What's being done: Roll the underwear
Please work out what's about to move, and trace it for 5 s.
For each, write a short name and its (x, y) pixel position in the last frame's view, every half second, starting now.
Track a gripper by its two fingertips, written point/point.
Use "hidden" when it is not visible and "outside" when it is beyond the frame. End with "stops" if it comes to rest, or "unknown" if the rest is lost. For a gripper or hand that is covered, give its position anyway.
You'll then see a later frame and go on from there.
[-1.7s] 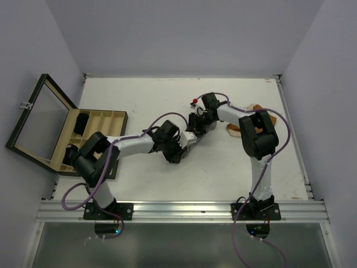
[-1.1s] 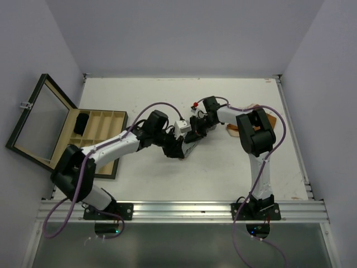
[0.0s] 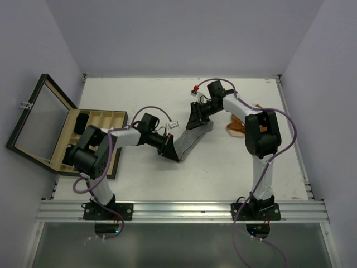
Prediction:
grey striped underwear: (192, 140) (188, 141) (185, 144) (183, 145) stops
robot's left gripper: (179, 160)/(179, 160) (184, 152)/(185, 152) (182, 157)/(183, 157) (186, 150)/(186, 151) (185, 152)/(186, 153) (186, 146)/(188, 147) (185, 153)/(187, 154) (170, 124)/(175, 139) (170, 159)/(167, 173) (175, 164)/(171, 173) (179, 166)/(176, 170)
robot's right gripper: (186, 129)/(189, 129) (188, 141)/(191, 141) (185, 137)/(188, 137) (180, 136)/(182, 137) (175, 130)/(177, 132) (178, 123)/(180, 123) (178, 127)/(180, 128) (187, 127)/(190, 126) (183, 153)/(186, 154) (181, 158)/(183, 159) (182, 159)/(183, 159)

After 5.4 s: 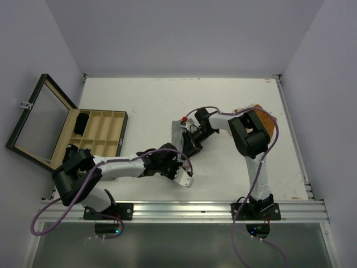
grey striped underwear: (181, 143) (181, 143) (181, 142) (181, 142) (180, 142) (179, 142) (175, 142) (171, 142) (167, 142) stops
robot's left gripper: (178, 170)/(178, 170) (179, 167)/(179, 167) (181, 165)/(181, 165) (182, 165)/(182, 165) (182, 164)/(182, 164) (180, 164)/(180, 164) (173, 163)/(173, 163) (160, 133)/(161, 137) (155, 155)/(156, 162) (162, 158)/(161, 165) (164, 159)/(164, 160)
robot's right gripper: (182, 158)/(184, 158) (202, 124)/(209, 118) (205, 138)/(210, 121) (196, 171)/(195, 153) (187, 171)/(185, 155) (182, 168)/(180, 159) (174, 163)/(174, 162) (169, 167)/(169, 166) (167, 162)/(167, 162) (166, 161)/(166, 161) (167, 159)/(168, 160)

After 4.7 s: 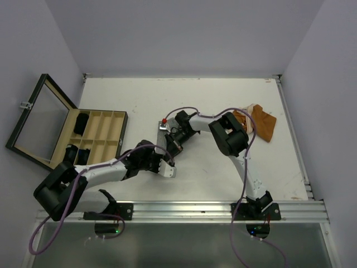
grey striped underwear: (166, 142) (171, 138) (175, 140) (177, 147) (172, 154) (170, 156) (167, 155) (165, 155) stops
robot's left gripper: (162, 157)/(161, 162) (167, 159)/(167, 159) (172, 158)/(172, 158) (175, 165)/(175, 165) (168, 175)/(168, 175) (168, 175)/(168, 175) (168, 175)/(168, 175) (159, 141)/(159, 144) (139, 128)/(141, 135) (161, 166)/(160, 175) (161, 166)/(161, 171)
robot's right gripper: (166, 161)/(166, 161) (170, 149)/(174, 149) (198, 132)/(204, 124) (191, 165)/(192, 153) (178, 172)/(177, 158) (172, 178)/(170, 165) (171, 174)/(171, 174) (167, 174)/(167, 173) (165, 170)/(165, 170) stops

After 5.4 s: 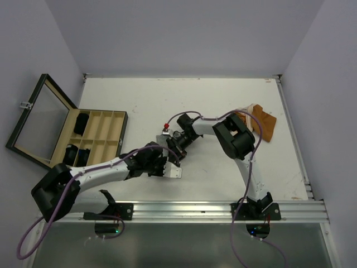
grey striped underwear: (166, 151) (169, 150) (169, 153) (166, 159) (164, 160) (164, 160) (162, 158) (160, 159) (160, 159) (164, 158) (169, 156)
robot's left gripper: (164, 169)/(164, 169) (168, 163)/(168, 163) (168, 166)/(168, 166) (164, 171)/(164, 171) (163, 171)/(163, 171) (162, 171)/(162, 171) (161, 170)/(161, 170) (144, 126)/(146, 132) (156, 163)/(155, 173) (161, 170)/(160, 174) (168, 169)/(168, 171)
robot's right gripper: (168, 165)/(170, 166) (186, 145)/(191, 140) (176, 166)/(175, 151) (172, 178)/(169, 165) (168, 178)/(166, 166) (168, 177)/(166, 167) (166, 172)/(165, 171) (163, 171)/(163, 170) (164, 171)/(164, 171) (166, 172)/(166, 172) (170, 165)/(171, 164)

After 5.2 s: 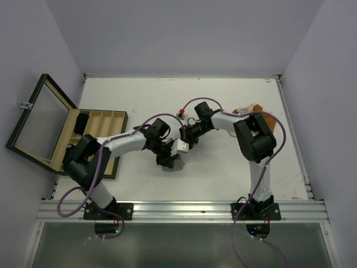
grey striped underwear: (171, 156) (170, 156) (167, 160) (163, 162) (159, 165) (158, 165) (158, 164) (159, 162) (163, 158) (170, 157) (169, 158)
robot's left gripper: (172, 165)/(172, 167) (172, 163)/(172, 163) (170, 166)/(170, 166) (169, 168)/(169, 168) (165, 160)/(166, 162) (135, 111)/(140, 120) (153, 158)/(152, 169) (160, 165)/(159, 173) (163, 167)/(163, 168) (168, 163)/(168, 163) (169, 160)/(169, 160)
robot's right gripper: (178, 153)/(181, 149) (192, 144)/(194, 136) (179, 171)/(176, 158) (173, 174)/(170, 165) (170, 173)/(169, 168) (163, 173)/(162, 169) (162, 169)/(163, 169) (163, 170)/(164, 170) (166, 166)/(170, 164) (189, 139)/(195, 134) (190, 147)/(193, 138)

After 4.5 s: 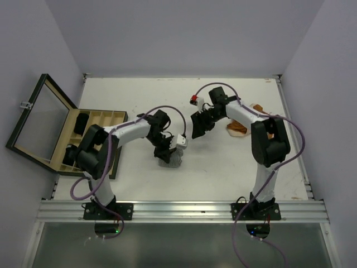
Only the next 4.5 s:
grey striped underwear: (170, 157) (169, 159) (167, 160) (166, 162) (165, 164) (164, 164) (163, 161) (162, 157) stops
robot's left gripper: (169, 162)/(168, 163) (169, 160)/(169, 160) (167, 165)/(167, 165) (166, 165)/(166, 165) (166, 164)/(166, 164) (164, 161)/(165, 161) (157, 140)/(158, 145) (141, 128)/(145, 139) (150, 150)/(150, 164) (158, 149)/(156, 162)
robot's right gripper: (192, 138)/(198, 133) (186, 151)/(188, 141) (174, 171)/(171, 156) (169, 174)/(166, 162) (168, 170)/(166, 162) (166, 166)/(166, 165) (166, 163)/(166, 162) (162, 156)/(162, 155) (162, 152)/(162, 151) (163, 152)/(163, 152)

